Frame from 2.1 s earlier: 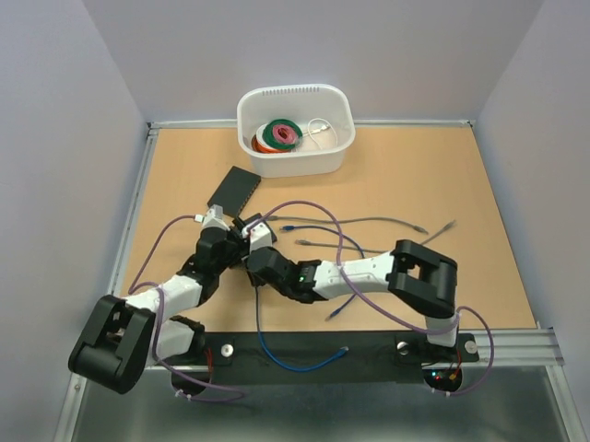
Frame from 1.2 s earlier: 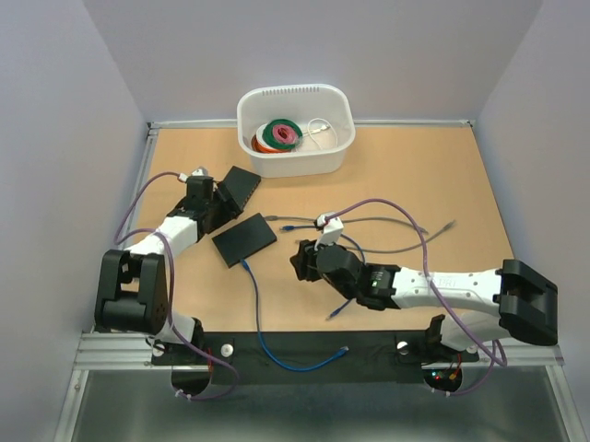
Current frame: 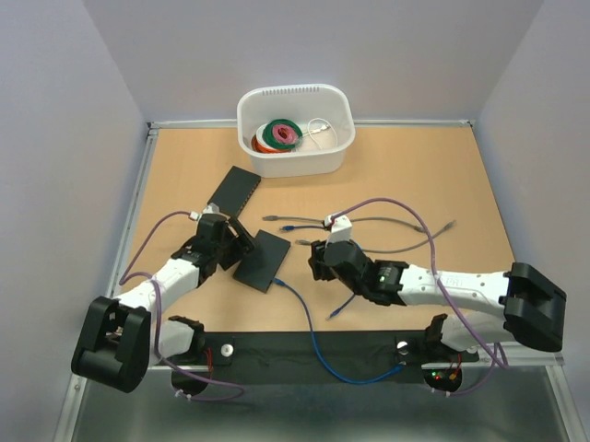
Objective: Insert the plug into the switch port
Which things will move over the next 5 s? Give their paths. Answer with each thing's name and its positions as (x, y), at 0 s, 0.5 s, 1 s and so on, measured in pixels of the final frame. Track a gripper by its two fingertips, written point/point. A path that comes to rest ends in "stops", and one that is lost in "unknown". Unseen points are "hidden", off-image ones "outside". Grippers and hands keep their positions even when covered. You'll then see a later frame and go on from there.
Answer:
gray ethernet cable: (378, 251) (378, 251) (378, 251) (378, 254) (378, 269) (374, 293) (358, 301) (350, 295) (343, 289) stops
blue ethernet cable: (360, 250) (360, 250) (360, 250) (360, 250) (360, 250) (359, 250) (356, 256) (365, 266) (370, 271) stops
robot's left gripper: (241, 255)/(257, 242) (239, 259)/(255, 247) (240, 257)/(256, 246) (241, 256)/(257, 246) (241, 256)/(258, 246) (240, 250)/(256, 241) (253, 225)/(265, 224) (260, 231)/(267, 235) (262, 232)/(268, 235) (271, 232)/(276, 234) (273, 231)/(277, 232)
robot's right gripper: (310, 258)/(323, 253) (304, 242)/(314, 238) (302, 247)/(310, 242) (302, 241)/(313, 235) (306, 239)/(310, 237) (305, 249)/(306, 248) (289, 262)/(289, 262) (282, 255)/(282, 254) (282, 245)/(282, 244) stops

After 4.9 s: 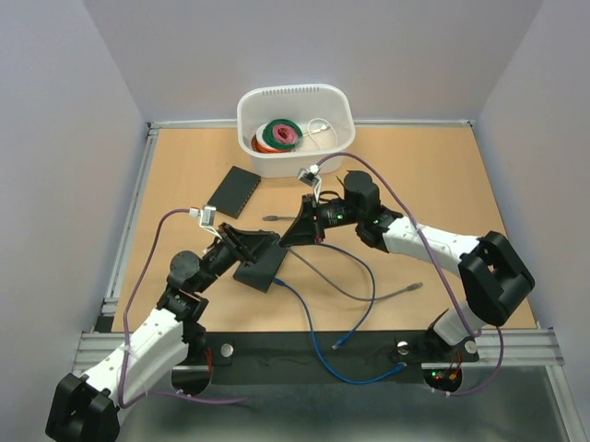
robot's left gripper: (273, 231)/(277, 232) (275, 231)/(276, 231) (267, 221)/(268, 220) (264, 225)/(266, 224) stops
robot's right gripper: (280, 245)/(280, 245) (279, 247)/(279, 247) (281, 237)/(288, 226) (279, 225)/(287, 214) (271, 242)/(278, 233) (270, 238)/(275, 232) (269, 239)/(273, 233) stops

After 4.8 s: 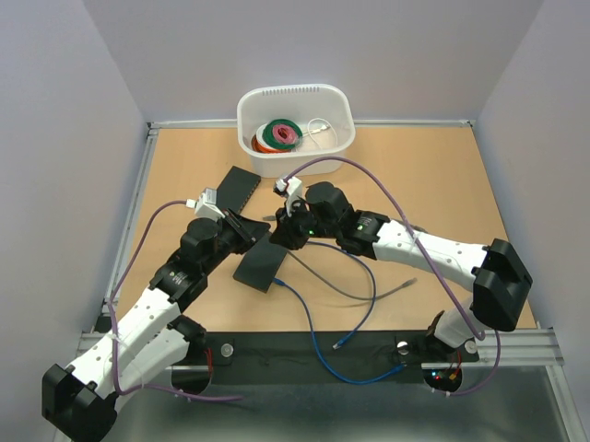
gray ethernet cable: (334, 286) (352, 300) (367, 312) (362, 310) stops
robot's left gripper: (266, 225)/(267, 224) (256, 231)/(270, 223) (240, 239)/(257, 231) (241, 239)/(256, 232) (248, 243)/(262, 236) (249, 243)/(262, 236) (252, 240)/(264, 234) (254, 238)/(265, 232) (256, 236)/(267, 231) (256, 237)/(266, 232) (259, 240)/(267, 235)
robot's right gripper: (269, 239)/(271, 237) (287, 254)/(288, 252) (295, 274)/(296, 273) (289, 275)/(291, 273) (286, 273)/(288, 271) (285, 274)/(286, 272) (287, 269)/(289, 267) stops

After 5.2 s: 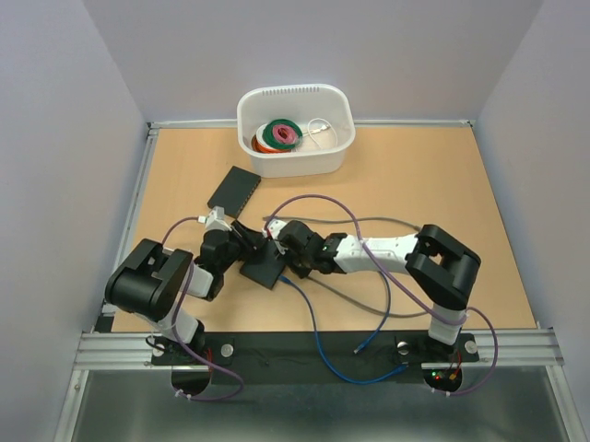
black network switch: (267, 259) (265, 260) (261, 262) (256, 269) stops
blue ethernet cable: (383, 274) (383, 274) (383, 274) (383, 274) (383, 274) (383, 274) (383, 274) (383, 274) (377, 299) (372, 300) (363, 299)
robot's left gripper: (261, 240)/(268, 235) (257, 241)/(264, 236) (251, 243)/(258, 238) (240, 254)/(252, 247) (238, 251)/(251, 244) (228, 223)/(242, 216) (213, 215)/(229, 209) (213, 215)/(229, 209) (213, 215)/(229, 210) (228, 215)/(243, 212) (260, 218)/(270, 218)
robot's right gripper: (291, 267)/(292, 265) (289, 265)/(290, 263) (286, 266)/(288, 265) (277, 268)/(288, 256) (273, 243)/(292, 226) (300, 249)/(321, 235) (304, 260)/(323, 245) (303, 259)/(319, 246) (308, 250)/(311, 248) (307, 240)/(309, 238) (290, 244)/(291, 241)

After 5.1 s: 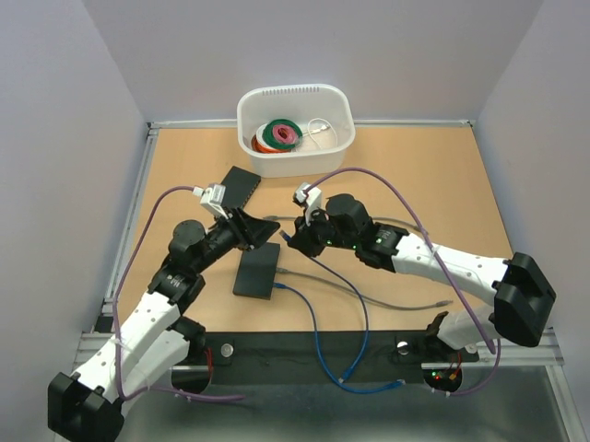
robot's left gripper: (268, 221)/(277, 221) (275, 224)/(283, 224) (281, 225)/(284, 224) (286, 225)/(286, 225) (285, 232)/(285, 232) (286, 231)/(286, 231) (285, 225)/(286, 225) stops
robot's right gripper: (286, 243)/(288, 241) (284, 243)/(286, 241) (284, 243)/(286, 241) (286, 238)/(288, 236) (282, 235)/(290, 225) (283, 231)/(288, 225) (282, 235)/(289, 227) (283, 236)/(289, 229) (285, 234)/(287, 232) stops

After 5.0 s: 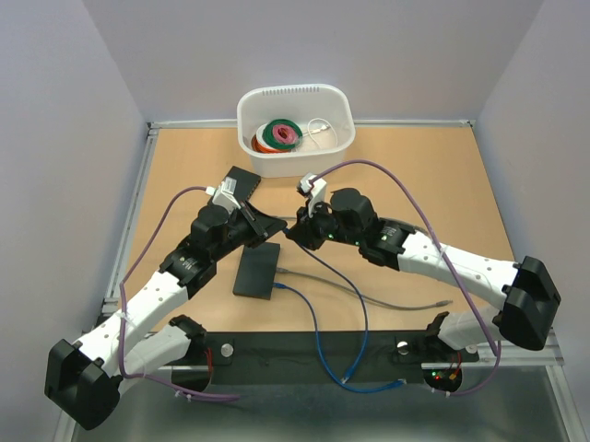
blue ethernet cable: (321, 360) (320, 360) (320, 360) (320, 361) (319, 362) (318, 363) (317, 363) (315, 363) (312, 364) (306, 366) (303, 366)
gray ethernet cable: (362, 297) (362, 297) (362, 297) (362, 298) (362, 300) (362, 301) (362, 302) (360, 303) (359, 306) (356, 310) (355, 311)
blue ethernet cable: (359, 294) (363, 297) (368, 300) (371, 303) (370, 305) (371, 307) (370, 307) (370, 307) (369, 307) (365, 310) (365, 311)
robot's left gripper: (284, 222)/(284, 222) (265, 231)/(278, 224) (231, 240)/(244, 231) (238, 244)/(249, 237) (249, 242)/(258, 237) (251, 241)/(260, 236) stops
robot's right gripper: (285, 234)/(286, 233) (302, 251)/(303, 250) (300, 263)/(301, 261) (291, 266)/(292, 264) (288, 267)/(289, 266) stops

